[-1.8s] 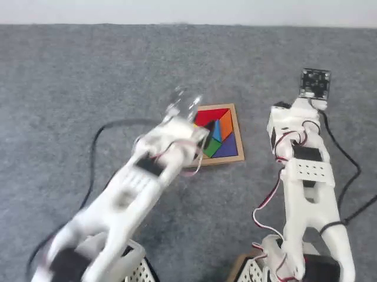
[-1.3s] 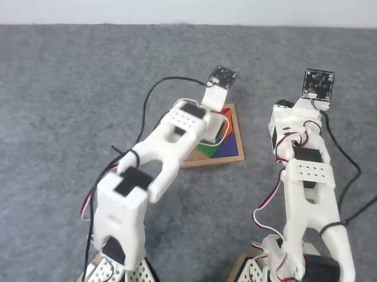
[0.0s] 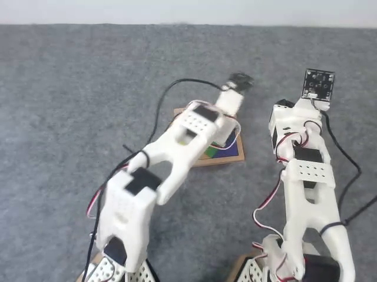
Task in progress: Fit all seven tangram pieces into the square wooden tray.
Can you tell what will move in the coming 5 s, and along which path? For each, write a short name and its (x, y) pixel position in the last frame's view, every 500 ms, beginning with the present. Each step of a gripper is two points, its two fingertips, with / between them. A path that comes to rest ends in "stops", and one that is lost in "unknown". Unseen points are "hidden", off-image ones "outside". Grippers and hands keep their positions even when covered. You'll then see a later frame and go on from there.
left gripper: (217, 129)/(220, 131) (216, 130)/(220, 132) (213, 131)/(216, 133) (149, 126)/(152, 126) (106, 133)/(110, 132) (113, 161)/(117, 161) (111, 185)/(116, 185) (108, 195)/(112, 194) (108, 195)/(112, 194) (108, 195)/(112, 194) (121, 195)/(125, 195)
right gripper: (281, 110)/(285, 111) (281, 110)/(285, 111) (281, 110)/(285, 111) (278, 113)/(281, 114) (273, 126)/(276, 126) (266, 162)/(270, 162) (264, 195)/(268, 194) (268, 198)/(272, 197) stops

